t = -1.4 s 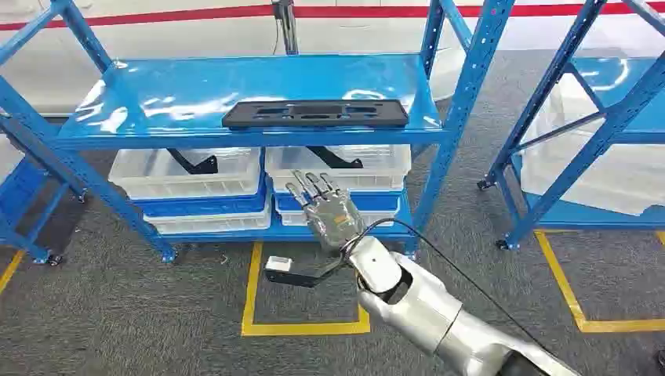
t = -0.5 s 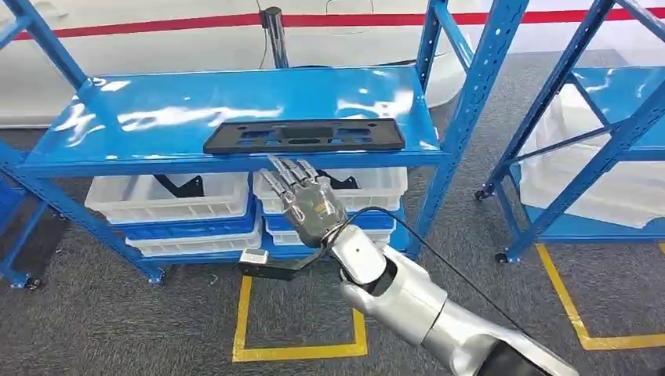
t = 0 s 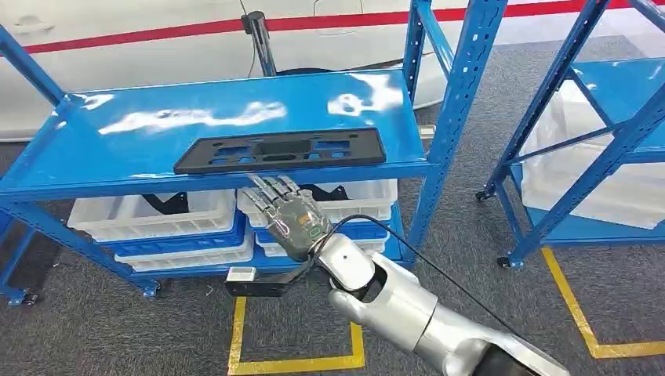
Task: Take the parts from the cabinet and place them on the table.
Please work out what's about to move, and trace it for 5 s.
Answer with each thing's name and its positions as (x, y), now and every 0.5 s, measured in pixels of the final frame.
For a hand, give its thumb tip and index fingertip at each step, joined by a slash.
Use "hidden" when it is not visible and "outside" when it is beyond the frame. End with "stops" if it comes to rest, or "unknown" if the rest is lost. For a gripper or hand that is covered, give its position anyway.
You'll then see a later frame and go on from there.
black plastic license plate holder: (281, 151) (283, 173) (286, 195) (290, 216) (298, 227) (302, 224) (306, 218) (309, 219) (310, 217) (313, 215) (318, 213)
right five-fingered robot hand: (261, 216)/(243, 188) (255, 225)/(238, 198) (249, 234)/(233, 207) (244, 245)/(228, 220) (244, 261)/(226, 238) (250, 253)/(234, 230) (261, 232)/(245, 203) (270, 237)/(257, 212) (273, 232)/(263, 207) (279, 225)/(273, 199) (290, 224)/(286, 197)

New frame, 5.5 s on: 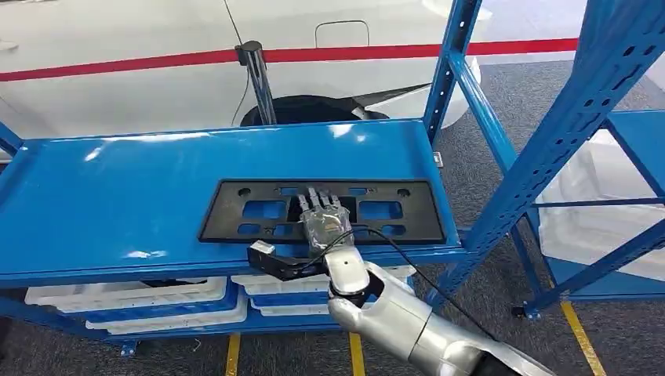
black plastic license plate holder: (323, 211) (324, 211) (324, 212) (324, 212) (313, 221) (297, 234) (277, 244) (256, 251) (244, 249) (235, 252) (234, 257)
right five-fingered robot hand: (300, 222)/(299, 195) (302, 227)/(306, 207) (303, 226)/(306, 206) (304, 227)/(306, 206) (296, 246)/(296, 221) (288, 267)/(286, 238) (283, 278)/(280, 247) (279, 281)/(272, 247) (280, 280)/(270, 245) (286, 292)/(269, 253) (289, 294)/(271, 252)

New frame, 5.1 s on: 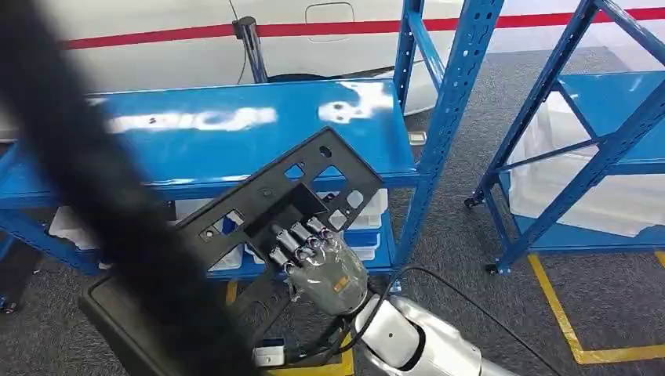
black plastic license plate holder: (234, 259) (239, 261) (238, 259) (238, 258) (243, 253) (247, 247) (245, 251) (246, 251) (256, 240) (267, 233) (287, 221)
right five-fingered robot hand: (289, 294)/(271, 251) (295, 290)/(277, 249) (297, 289)/(280, 247) (298, 291)/(280, 249) (298, 291)/(282, 250) (299, 291)/(283, 251) (301, 296)/(282, 254) (302, 296)/(285, 253) (314, 278)/(296, 235) (326, 269)/(308, 223) (339, 258)/(324, 212)

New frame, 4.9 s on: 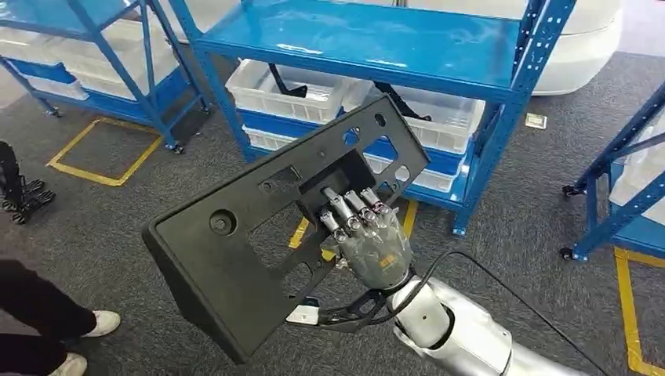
black plastic license plate holder: (284, 224) (302, 209) (317, 201) (320, 203) (318, 204) (316, 207) (316, 210) (318, 210) (321, 211) (320, 213) (315, 216)
right five-fingered robot hand: (337, 261)/(321, 215) (349, 247)/(336, 199) (359, 239)/(351, 194) (363, 243)/(353, 193) (363, 242)/(353, 192) (363, 244)/(352, 195) (364, 246)/(352, 197) (364, 246)/(354, 196) (366, 248)/(357, 198) (365, 250)/(357, 201) (361, 254)/(354, 207)

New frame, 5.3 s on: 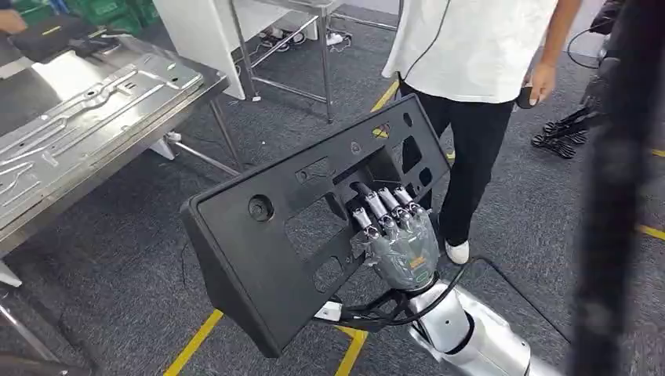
black plastic license plate holder: (313, 218) (310, 221) (311, 221) (309, 224) (308, 225) (311, 225) (313, 220) (311, 221) (306, 225) (301, 228) (300, 232)
right five-fingered robot hand: (359, 256)/(352, 210) (357, 256)/(350, 211) (356, 256)/(350, 211) (356, 258)/(349, 214) (356, 259)/(348, 215) (357, 259)/(350, 216) (357, 255)/(352, 211) (355, 256)/(349, 212) (352, 259)/(344, 216) (349, 263)/(341, 219) (348, 266)/(340, 222)

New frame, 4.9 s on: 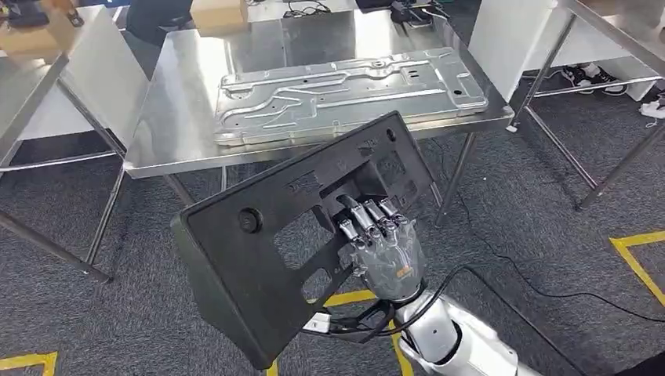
black plastic license plate holder: (300, 232) (301, 232) (302, 232) (301, 233) (299, 234) (298, 236) (296, 241) (292, 245) (291, 250) (293, 252) (296, 251)
right five-fingered robot hand: (348, 266)/(340, 222) (349, 266)/(341, 223) (349, 267)/(342, 223) (348, 267)/(340, 224) (345, 268)/(337, 225) (344, 270)/(335, 227) (341, 273)/(332, 231) (338, 277)/(329, 236) (336, 282)/(327, 242) stops

